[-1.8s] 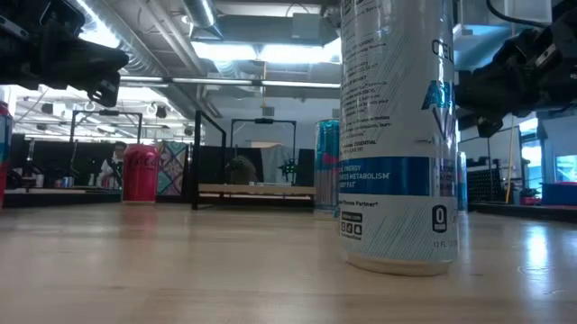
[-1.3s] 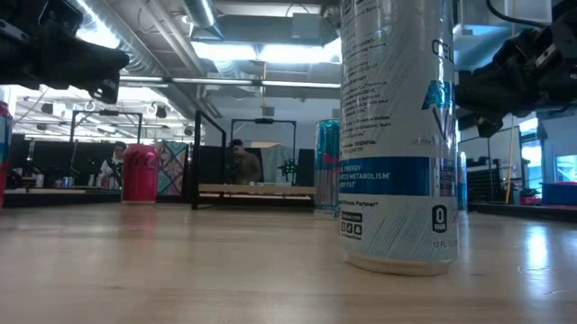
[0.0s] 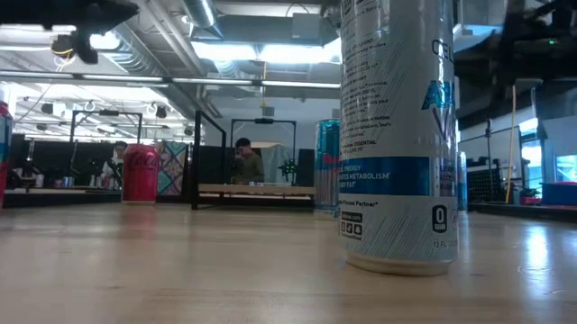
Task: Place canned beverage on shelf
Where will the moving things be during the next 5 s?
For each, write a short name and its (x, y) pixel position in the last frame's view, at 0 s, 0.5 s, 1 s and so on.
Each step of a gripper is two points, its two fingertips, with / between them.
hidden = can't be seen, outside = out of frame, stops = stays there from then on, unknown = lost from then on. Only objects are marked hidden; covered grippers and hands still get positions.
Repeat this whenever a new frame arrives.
red Coca-Cola can: (140, 174) (140, 174) (140, 174) (140, 174) (140, 174) (140, 174) (140, 174) (140, 174) (142, 166) (155, 127) (191, 79)
robot's left gripper: (140, 8)/(140, 6) outside (165, 49)/(181, 41) (168, 61)/(190, 49) (175, 72)/(202, 55) (138, 113)/(170, 113) (131, 138)/(162, 142) (122, 153)/(152, 156) (129, 159)/(149, 161) (135, 121)/(151, 121) (180, 70)/(195, 64)
robot's right gripper: (439, 63)/(439, 67) (407, 32)/(409, 34) (392, 35)/(394, 36) (394, 51)/(396, 52) (393, 54)/(394, 55) (390, 57)/(391, 58) (392, 64)/(393, 65) stops

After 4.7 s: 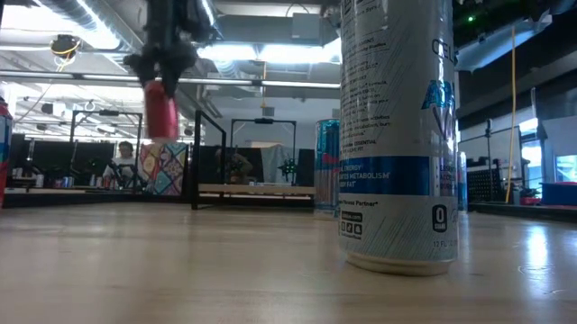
red Coca-Cola can: (160, 112) (206, 81) (233, 99) (240, 130) (237, 145) (235, 150) (234, 152) stops
robot's left gripper: (152, 98)/(169, 96) (205, 59)/(216, 50) (223, 91)/(232, 85) (233, 120)/(243, 113) (231, 134)/(238, 130) (233, 139)/(236, 136) (232, 143)/(235, 140) (231, 136)/(232, 135) (253, 72)/(261, 55) (252, 9)/outside (206, 4)/outside
robot's right gripper: (392, 64)/(393, 65) (392, 64)/(393, 65) (392, 68)/(394, 69) (391, 72)/(393, 73) (389, 74)/(390, 75) (389, 74)/(390, 75) (389, 74)/(390, 76) (389, 74)/(390, 76) (389, 74)/(390, 75) (367, 57)/(369, 64) (327, 69)/(332, 95)

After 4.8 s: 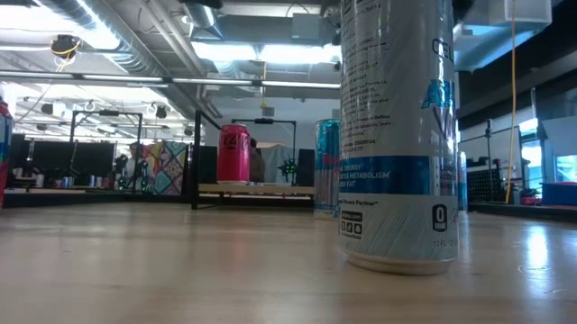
blue Red Bull can: (333, 168) (333, 168) (333, 168) (334, 168) (316, 154) (299, 140) (284, 130) (280, 139) (277, 148) stops
robot's left gripper: (220, 6)/outside (201, 8)/outside stops
robot's right gripper: (330, 47)/(334, 70) (319, 89)/(328, 114) (323, 126)/(325, 138) (329, 140)/(329, 144) (299, 81)/(304, 89) (280, 64)/(288, 71) (277, 113)/(286, 118) (271, 123)/(279, 128) (272, 127)/(281, 131) (268, 126)/(277, 131) (265, 124)/(276, 129)

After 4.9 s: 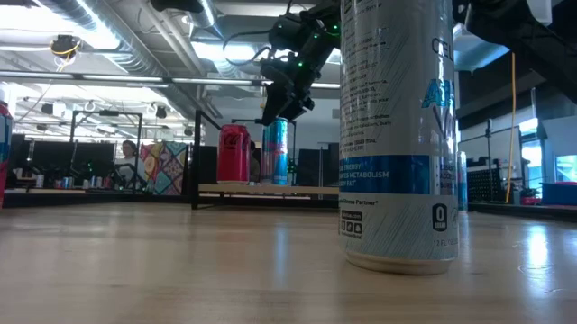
robot's left gripper: (202, 10)/outside (202, 10)/outside (202, 11)/outside (202, 12)/outside (202, 12)/outside (210, 1)/outside (159, 14)/outside (68, 38)/outside outside outside (112, 1)/outside
robot's right gripper: (265, 124)/(276, 129) (287, 77)/(295, 85) (377, 79)/(386, 86) (437, 107)/(454, 108) (440, 135)/(457, 133) (396, 98)/(408, 104) (362, 71)/(369, 80) (355, 66)/(363, 77) (355, 64)/(362, 76) outside outside

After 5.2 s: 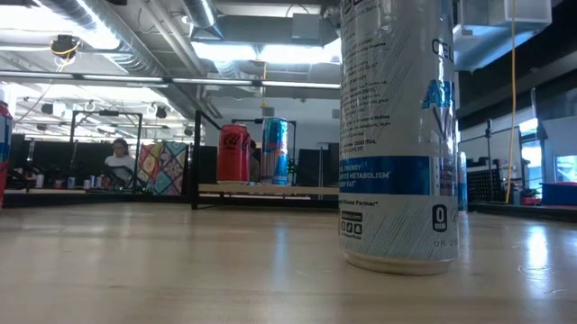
red soda can: hidden hidden hidden hidden hidden hidden hidden hidden (359, 158) (356, 170) (356, 170)
robot's left gripper: (120, 1)/outside (133, 3)/outside outside outside (140, 0)/outside outside outside (154, 26)/outside (164, 34)/outside (174, 26)/outside (218, 49)/(213, 2)
robot's right gripper: outside outside outside outside outside outside outside (417, 72)/(401, 83) (389, 135)/(366, 138) (375, 139)/(344, 143) (428, 53)/(401, 82)

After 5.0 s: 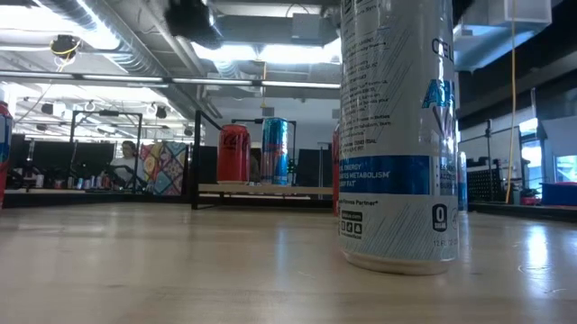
red soda can: (356, 170) (356, 170) (358, 171) (359, 171) (358, 169) (356, 167) (329, 145) (296, 118) (263, 91) (241, 123) (237, 141)
robot's left gripper: (218, 49)/(213, 2) (281, 124)/(310, 101) (304, 149)/(338, 131) (305, 148)/(337, 124) (302, 113)/(328, 71) (339, 93)/(364, 53) (353, 137)/(379, 108) (350, 139)/(372, 119) (272, 62)/(289, 42) (241, 113)/(260, 106) (234, 128)/(254, 123)
robot's right gripper: (428, 53)/(401, 82) (454, 135)/(433, 147) (390, 130)/(388, 138) (389, 149)/(384, 150) (397, 147)/(389, 148) (433, 85)/(421, 101) (441, 73)/(430, 92) (441, 73)/(430, 92) (433, 71)/(424, 88) (426, 66)/(417, 83) (426, 66)/(417, 83)

